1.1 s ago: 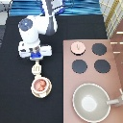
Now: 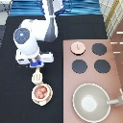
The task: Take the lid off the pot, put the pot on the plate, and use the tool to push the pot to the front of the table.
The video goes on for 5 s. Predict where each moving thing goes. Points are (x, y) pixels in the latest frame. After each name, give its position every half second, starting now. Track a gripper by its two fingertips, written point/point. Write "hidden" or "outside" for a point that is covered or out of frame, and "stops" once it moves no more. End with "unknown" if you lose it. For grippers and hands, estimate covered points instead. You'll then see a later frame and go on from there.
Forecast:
cream slotted spatula: (38, 73) (37, 65) (43, 67) (43, 76) (41, 82) (40, 89) (39, 94) (40, 90) (41, 83) (42, 77) (43, 72)
pink pot with cream handles: (41, 93) (41, 93) (41, 93) (40, 95) (39, 103) (38, 111) (37, 117) (36, 119) stops
cream plate: (42, 94) (42, 94) (42, 94) (42, 96) (41, 103) (39, 110) (38, 116) (38, 117) stops
orange round toy food: (44, 90) (44, 90) (44, 90) (43, 92) (42, 100) (41, 108) (40, 114) (39, 116) stops
orange round toy food: (42, 96) (42, 96) (42, 96) (42, 98) (40, 106) (39, 114) (38, 120) (38, 121) stops
gripper: (37, 65)/(40, 64) (37, 57)/(39, 56) (43, 60)/(45, 59) (42, 69)/(45, 68) (40, 75)/(43, 74) (39, 79)/(42, 79) (37, 84)/(40, 84) (38, 79)/(41, 79) (39, 72)/(42, 72) (38, 66)/(41, 66) (40, 60)/(43, 60)

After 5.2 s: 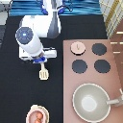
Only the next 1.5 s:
cream slotted spatula: (43, 69) (44, 67) (44, 66) (44, 66)
gripper: (41, 59)/(44, 59) (42, 57)/(45, 57) (41, 58)/(45, 57) (33, 54)/(45, 53)

